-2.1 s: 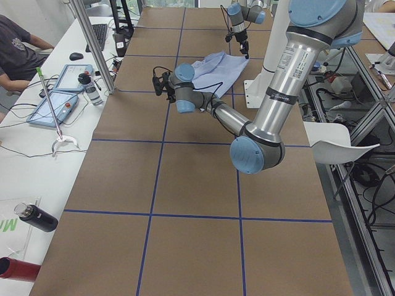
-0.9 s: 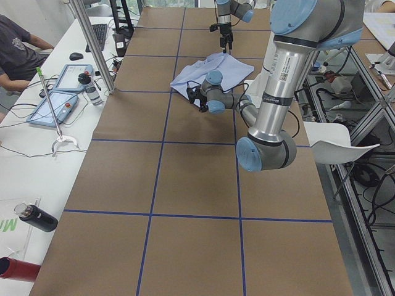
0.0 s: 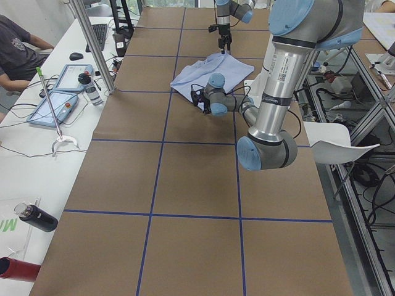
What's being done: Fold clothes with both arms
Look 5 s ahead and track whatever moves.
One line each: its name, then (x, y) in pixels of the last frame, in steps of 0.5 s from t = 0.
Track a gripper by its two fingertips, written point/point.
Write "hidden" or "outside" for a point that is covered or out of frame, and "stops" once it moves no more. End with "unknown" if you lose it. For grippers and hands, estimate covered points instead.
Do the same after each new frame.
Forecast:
light blue shirt: (212, 78) (210, 79) (207, 79) (201, 83) (193, 88) (186, 92) stops
robot's left gripper: (204, 113)/(201, 103) (204, 111)/(202, 106) (196, 108)/(196, 108) (166, 108)/(166, 108) (144, 102)/(144, 101) (149, 95)/(148, 85) (155, 97)/(154, 84) (161, 100)/(160, 88) (163, 103)/(161, 90) stops
robot's right gripper: (224, 54)/(229, 51) (224, 55)/(229, 51) (224, 55)/(229, 51) (223, 55)/(229, 52) (218, 59)/(223, 56) (216, 66)/(221, 63) (220, 70)/(224, 67) (225, 75)/(225, 69) (227, 80)/(224, 73) (226, 79)/(225, 76) (224, 74)/(224, 74)

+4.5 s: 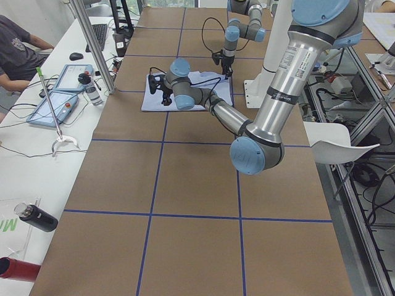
robot's right gripper: (226, 79)/(225, 76) (224, 73)/(224, 73) (230, 74)/(230, 74) (229, 75)/(227, 70) (227, 76)/(224, 67) (225, 77)/(221, 68) (220, 77)/(217, 68) (215, 74)/(211, 65) (212, 69)/(208, 60) (210, 69)/(206, 61) (204, 76)/(201, 66)

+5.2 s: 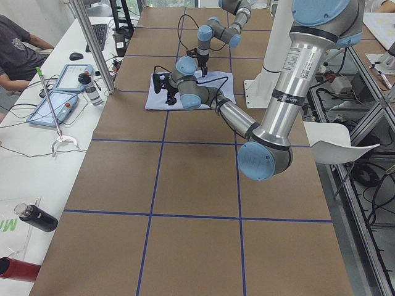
robot's left gripper: (167, 103)/(165, 90) (167, 102)/(165, 89) (167, 101)/(165, 88) (168, 99)/(166, 86) (168, 99)/(166, 86) (168, 99)/(166, 86) (168, 98)/(166, 85) (169, 97)/(166, 84) (169, 96)/(167, 83) stops
robot's right gripper: (204, 77)/(201, 68) (205, 72)/(201, 63) (207, 65)/(203, 56) (211, 70)/(212, 62) (215, 77)/(222, 72) (221, 80)/(229, 75) (222, 80)/(230, 75) (222, 80)/(229, 76) (224, 81)/(228, 78) (226, 80)/(226, 79) (226, 78)/(227, 78)

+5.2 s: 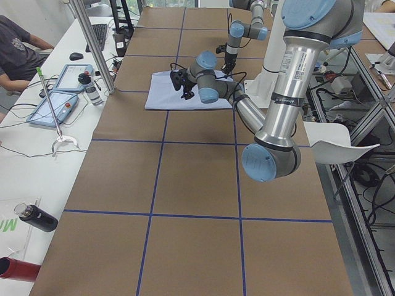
light blue shirt: (190, 89) (190, 89) (190, 89) (190, 89) (190, 89) (190, 89) (186, 89) (181, 88) (176, 88) (172, 88) (169, 88)
robot's left gripper: (183, 97)/(178, 85) (210, 105)/(204, 95) (227, 107)/(221, 97) (235, 108)/(230, 100) (236, 108)/(232, 102) (234, 103)/(234, 102) (225, 84)/(225, 84) (203, 77)/(203, 77) (181, 81)/(181, 80) (171, 83)/(171, 83) (162, 86)/(162, 86)
robot's right gripper: (226, 78)/(227, 78) (226, 78)/(227, 77) (226, 77)/(227, 77) (227, 77)/(227, 77) (227, 77)/(227, 77) (227, 77)/(227, 77) (226, 72)/(226, 71) (208, 61)/(208, 61) (187, 60)/(187, 60) (176, 64)/(176, 64) (167, 67)/(168, 67)

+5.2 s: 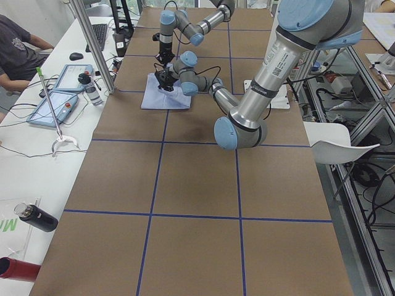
robot's left gripper: (158, 89)/(158, 89) (150, 94)/(150, 94) (142, 100)/(140, 96) (143, 98)/(138, 87) (155, 100)/(153, 88) (159, 122)/(162, 111) (149, 160)/(159, 147) (142, 188)/(157, 172) (147, 191)/(160, 173) (150, 192)/(162, 174) (150, 186)/(163, 169)
robot's right gripper: (164, 70)/(164, 70) (158, 70)/(158, 70) (147, 71)/(154, 69) (146, 68)/(158, 66) (155, 60)/(164, 57) (162, 38)/(167, 34) (174, 22)/(175, 17) (185, 8)/(184, 3) (194, 6)/(193, 1) stops

